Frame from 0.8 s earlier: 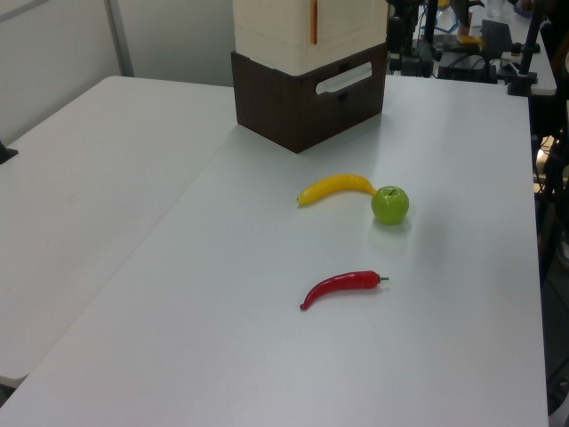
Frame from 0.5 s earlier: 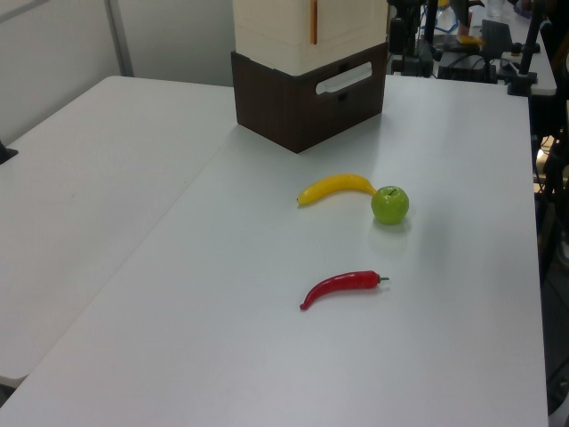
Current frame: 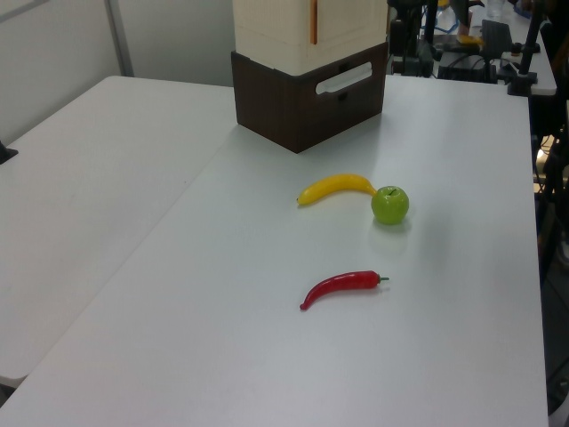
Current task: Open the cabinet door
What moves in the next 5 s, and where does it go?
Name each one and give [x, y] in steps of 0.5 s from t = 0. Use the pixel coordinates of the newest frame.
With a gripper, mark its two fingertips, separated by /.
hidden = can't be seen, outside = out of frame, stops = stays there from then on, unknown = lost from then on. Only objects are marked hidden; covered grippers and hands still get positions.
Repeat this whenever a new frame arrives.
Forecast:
gripper: [412, 56]/[401, 73] [397, 54]/[375, 69] [367, 30]/[341, 42] [341, 19]/[313, 28] [332, 13]/[308, 20] [323, 19]/[314, 22] [320, 20]/[316, 22] [328, 22]/[323, 24] [349, 11]/[324, 19] outside outside

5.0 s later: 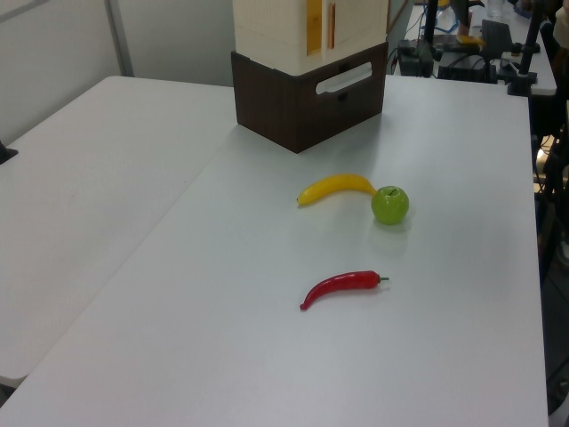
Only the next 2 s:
cream cabinet door with orange handle: [351, 19] [353, 20] [362, 21] [379, 22] [406, 20]
gripper: outside outside outside outside/[346, 12] outside/[371, 11]

